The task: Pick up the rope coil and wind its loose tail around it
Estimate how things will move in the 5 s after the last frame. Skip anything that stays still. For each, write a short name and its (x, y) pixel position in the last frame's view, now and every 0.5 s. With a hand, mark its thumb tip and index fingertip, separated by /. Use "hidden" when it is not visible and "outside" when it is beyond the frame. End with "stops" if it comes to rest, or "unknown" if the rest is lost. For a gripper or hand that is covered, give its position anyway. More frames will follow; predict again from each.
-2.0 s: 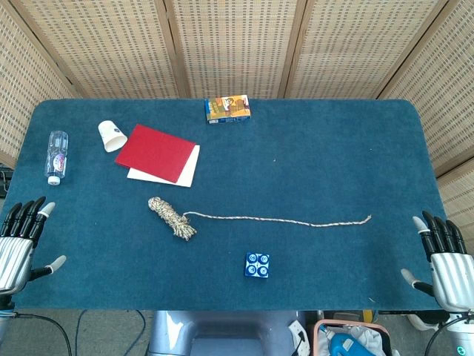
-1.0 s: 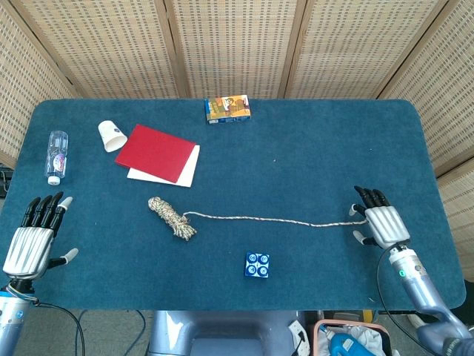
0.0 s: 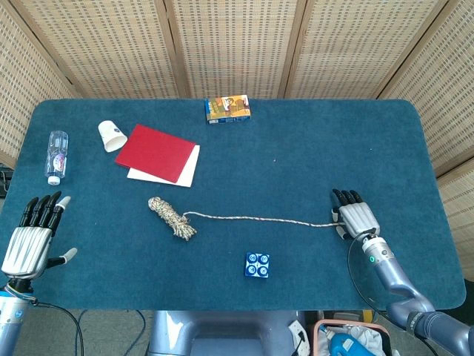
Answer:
beige braided rope coil: (207, 218) (207, 218) (208, 219) (209, 220) (210, 220) (210, 219) (211, 218) (213, 213) (219, 196) (232, 181) (249, 183)
left robot hand: (76, 250)/(69, 197) (76, 250)/(69, 197) (87, 240)/(93, 193) (119, 224)/(150, 192) (149, 217)/(183, 199) (159, 215)/(184, 202) (160, 214)/(177, 205) (161, 210)/(176, 199) (173, 196)/(187, 177) (201, 184)/(210, 159) (227, 187)/(235, 167)
right robot hand: (337, 226)/(335, 220) (336, 227)/(335, 222) (336, 229)/(335, 224) (340, 231)/(339, 225) (343, 230)/(342, 225) (344, 230)/(343, 224) (344, 229)/(344, 224) (345, 228)/(345, 224) (342, 228)/(341, 224) (327, 227)/(325, 221) (302, 212)/(300, 206)

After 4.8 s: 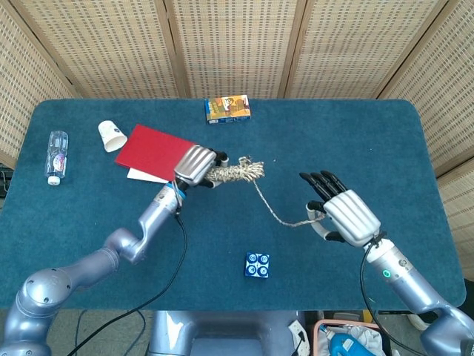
beige braided rope coil: (243, 179) (259, 188) (270, 195) (274, 199) (272, 198) (274, 185) (273, 168) (272, 159) (270, 155) (271, 161) (274, 173)
left robot hand: (219, 183)/(227, 162) (238, 194)/(247, 174) (248, 204)/(261, 186) (251, 211)/(267, 195) (248, 209)/(265, 192) (253, 195)/(266, 175) (255, 178)/(264, 155) (254, 169)/(261, 147) (253, 165)/(258, 143) (254, 171)/(262, 150) (254, 181)/(266, 161)
right robot hand: (313, 223)/(311, 217) (286, 196)/(284, 189) (272, 150)/(272, 143) (277, 114)/(278, 107) (306, 112)/(308, 105) (320, 142)/(321, 137) (316, 171)/(317, 165) (309, 184)/(310, 178) (302, 189)/(302, 182) (285, 180)/(285, 173) (277, 155)/(276, 148)

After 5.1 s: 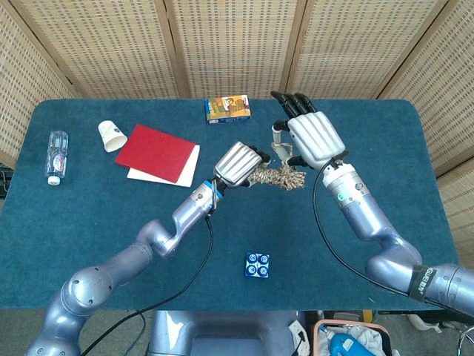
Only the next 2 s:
beige braided rope coil: (275, 175) (274, 180) (274, 173) (277, 166) (281, 162)
left robot hand: (253, 182)/(267, 163) (251, 188)/(265, 169) (254, 181)/(266, 160) (259, 176)/(268, 153) (263, 174)/(272, 151)
right robot hand: (277, 148)/(276, 142) (295, 139)/(293, 133) (297, 155)/(296, 148) (301, 175)/(299, 150) (304, 189)/(303, 139)

